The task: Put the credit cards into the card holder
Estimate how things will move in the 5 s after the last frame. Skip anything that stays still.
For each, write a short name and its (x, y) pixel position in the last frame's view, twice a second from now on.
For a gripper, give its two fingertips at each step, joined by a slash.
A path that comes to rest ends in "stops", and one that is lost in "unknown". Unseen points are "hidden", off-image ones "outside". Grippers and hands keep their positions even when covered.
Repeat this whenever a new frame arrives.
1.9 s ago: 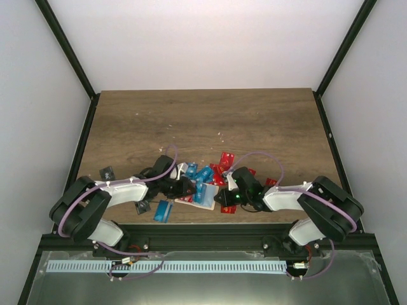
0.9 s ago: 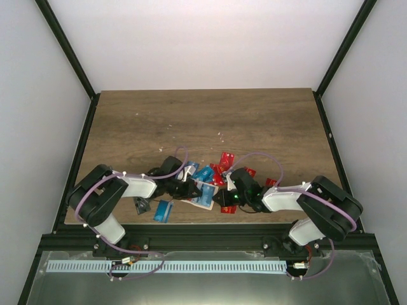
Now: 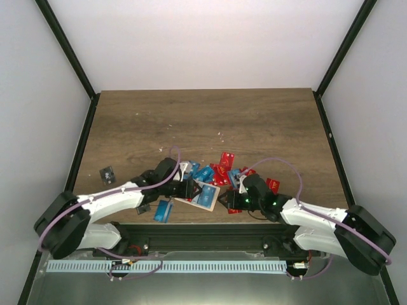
beige card holder with clear sleeves: (199, 195) (200, 195) (200, 195) (202, 198) (206, 201) (206, 201) (202, 202) (202, 203) (202, 203) (203, 203) (207, 203)
red credit card: (192, 192) (192, 192) (192, 192) (194, 195) hidden (196, 202) hidden hidden hidden hidden hidden
robot's left gripper: (192, 189)/(201, 190) (192, 192)/(195, 193) (194, 195)/(196, 196) (202, 200)/(203, 200) (210, 202)/(211, 203) (195, 194)/(197, 194) (167, 196)/(179, 194) (162, 200)/(173, 197) (165, 199)/(178, 196) (170, 197)/(181, 193) (177, 199)/(185, 196)
robot's right gripper: (218, 199)/(225, 200) (211, 200)/(217, 202) (208, 200)/(213, 202) (207, 199)/(212, 201) (211, 200)/(217, 201) (198, 200)/(204, 201) (183, 201)/(192, 200) (193, 194)/(202, 192) (193, 204)/(199, 203) (196, 204)/(203, 202) (200, 205)/(207, 203)

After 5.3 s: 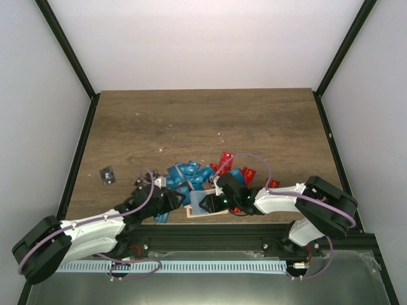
blue credit card: (196, 185) (196, 185) (196, 185) (196, 185) (195, 186) (195, 186) (195, 187) (197, 188) (208, 195) (214, 201) (212, 200)
robot's left gripper: (176, 201)/(185, 197) (179, 202)/(186, 198) (184, 200)/(184, 200) (175, 191)/(175, 191) (180, 187)/(181, 187) (189, 191)/(189, 191) (191, 194)/(191, 194) (192, 194)/(192, 194) (186, 197)/(190, 197) (185, 202)/(188, 202) (185, 202)/(187, 202)
robot's right gripper: (200, 205)/(207, 203) (200, 205)/(207, 204) (200, 205)/(207, 204) (199, 205)/(208, 203) (195, 192)/(206, 189) (197, 190)/(201, 189) (199, 191)/(199, 190) (198, 190)/(198, 190) (211, 192)/(212, 192) (214, 204)/(214, 204) (212, 201)/(212, 201)

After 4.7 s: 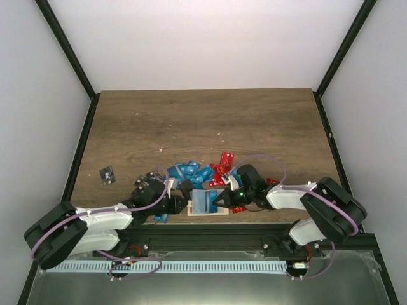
blue credit card: (213, 201) (211, 201) (208, 201) (205, 201) (201, 202) stops
robot's left gripper: (185, 202)/(188, 202) (184, 202)/(187, 202) (185, 201)/(187, 201) (185, 201)/(187, 201) (185, 202)/(186, 202) (184, 203)/(184, 202) (183, 203)/(184, 203) (182, 203)/(183, 203) (181, 202)/(182, 202) (170, 197)/(180, 195) (170, 197)/(181, 193)
robot's right gripper: (213, 203)/(213, 203) (212, 202)/(212, 202) (208, 202)/(208, 202) (204, 203)/(204, 203) (201, 203)/(201, 203) (199, 202)/(202, 203) (198, 200)/(207, 202) (194, 204)/(203, 204) (194, 205)/(205, 204) (193, 198)/(207, 196) (189, 185)/(196, 183)

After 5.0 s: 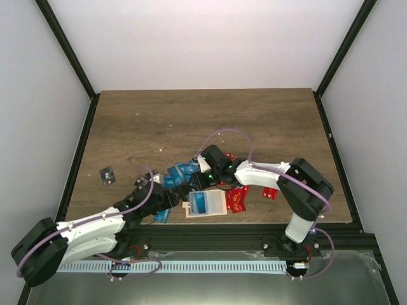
black credit card: (184, 191) (184, 190) (184, 189) (184, 189) (184, 189) (184, 189) (187, 188) (188, 187) (187, 185) (180, 179) (175, 174)
robot's left gripper: (170, 197)/(181, 193) (176, 195)/(184, 190) (181, 193)/(188, 189) (181, 193)/(187, 189) (179, 193)/(184, 190) (180, 191)/(184, 188) (183, 192)/(186, 190) (185, 189)/(185, 189) (184, 189)/(185, 189) (182, 189)/(183, 188) (167, 177)/(175, 175)
robot's right gripper: (188, 185)/(195, 183) (189, 187)/(192, 186) (189, 186)/(191, 186) (190, 186)/(191, 185) (189, 188)/(190, 188) (189, 188)/(191, 188) (190, 186)/(192, 186) (192, 185)/(193, 185) (190, 183)/(191, 183) (188, 181)/(188, 181) (176, 169)/(177, 169)

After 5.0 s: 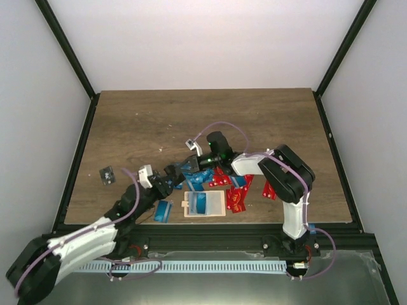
beige card holder with clear sleeves: (205, 203) (205, 203) (205, 203) (205, 203) (205, 203) (205, 203) (203, 204) (199, 205) stops
blue credit card: (200, 203) (200, 203) (200, 203) (200, 203) (200, 203) (200, 203) (198, 204) (193, 204) (189, 205) stops
black credit card: (174, 174) (179, 171) (184, 173) (183, 175) (179, 181) (173, 192) (174, 193) (173, 193) (173, 192) stops
robot's left gripper: (168, 178)/(176, 175) (164, 175)/(172, 176) (173, 176)/(177, 179) (180, 176)/(180, 176) (174, 183)/(174, 183) (171, 192)/(171, 192) (173, 194)/(173, 194) (173, 192)/(174, 192) (173, 192)/(173, 192) (170, 192)/(170, 192) (169, 189)/(170, 189)
robot's right gripper: (177, 169)/(177, 169) (182, 164)/(182, 164) (187, 168)/(187, 168) (186, 170)/(186, 170) (190, 182)/(199, 181) (194, 199)/(207, 199) (192, 200)/(204, 200) (187, 202)/(199, 202) (181, 205)/(193, 203) (180, 205)/(192, 202) (181, 200)/(194, 196)

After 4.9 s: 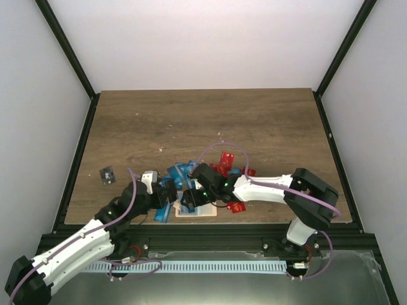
beige card holder with clear sleeves: (196, 204) (196, 204) (196, 204) (196, 204) (195, 204) (194, 204) (193, 204) (192, 206) (192, 208) stops
blue credit card: (189, 203) (191, 203) (191, 203) (191, 203) (190, 203) (189, 203) (188, 204) (187, 207) (187, 209) (187, 209) (186, 212)
black credit card: (171, 191) (175, 185) (181, 188) (187, 194) (189, 196) (189, 196) (191, 196) (191, 198) (190, 200) stops
robot's left gripper: (169, 190)/(169, 190) (171, 183)/(171, 183) (180, 189)/(181, 189) (185, 194)/(185, 194) (188, 194)/(188, 194) (187, 195)/(187, 195) (188, 196)/(188, 196) (188, 197)/(188, 197) (186, 199)/(186, 199) stops
robot's right gripper: (181, 202)/(194, 198) (191, 195)/(204, 192) (201, 197)/(210, 195) (211, 202)/(217, 202) (209, 203)/(215, 202) (209, 203)/(214, 203) (208, 203)/(213, 203) (206, 202)/(212, 202) (206, 202)/(210, 202) (209, 205)/(211, 205) (208, 206)/(208, 206)

